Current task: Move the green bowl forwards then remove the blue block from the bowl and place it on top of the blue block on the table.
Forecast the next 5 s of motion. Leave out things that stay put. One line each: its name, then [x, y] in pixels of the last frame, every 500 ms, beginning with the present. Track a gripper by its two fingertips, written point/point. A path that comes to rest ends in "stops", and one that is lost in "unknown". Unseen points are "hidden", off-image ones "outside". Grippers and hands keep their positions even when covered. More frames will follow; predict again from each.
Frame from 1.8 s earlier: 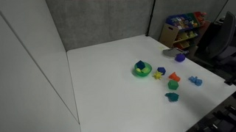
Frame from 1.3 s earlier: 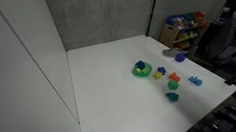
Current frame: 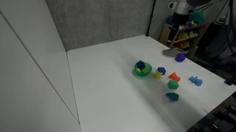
green bowl: [143, 69] [143, 69] [143, 69] [143, 69] [143, 70] [144, 71] [144, 72] [147, 75] [151, 79] [153, 81] [153, 81]
dark blue cube block: [140, 65] [140, 65] [140, 65] [140, 65] [141, 65] [141, 66] [142, 68] [144, 70] [148, 75] [149, 76] [149, 76]
small yellow toy: [139, 70] [139, 70] [139, 70] [139, 70] [139, 70] [140, 72] [140, 73] [143, 76] [147, 81] [149, 83] [149, 83]
light green block: [145, 70] [145, 70] [145, 70] [145, 70] [145, 70] [146, 72] [147, 73] [149, 76] [154, 80] [156, 82] [156, 82]
gripper: [171, 40]/[168, 45] [170, 42]/[167, 48] [159, 57]/[159, 64] [150, 64]/[150, 71] [146, 70]/[146, 77] [145, 74]/[146, 81] [145, 76]/[146, 83] [150, 80]/[152, 87] [157, 87]/[160, 95] [158, 80]/[160, 88] [158, 71]/[155, 78]

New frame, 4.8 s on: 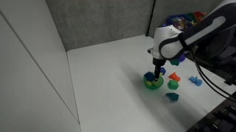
dark blue cube block: [149, 76] [150, 77] [150, 77] [150, 77] [149, 76] [150, 70] [156, 64] [165, 64] [168, 64] [166, 64] [165, 65]
gripper: [158, 73]/[156, 81] [159, 69]/[153, 75] [157, 71]/[149, 76] [153, 73]/[148, 76] [150, 73]/[148, 74] [150, 67]/[148, 68] [158, 60]/[156, 61] [168, 60]/[167, 61] [168, 61]/[167, 62] [165, 62]/[164, 63] [166, 56]/[160, 61]

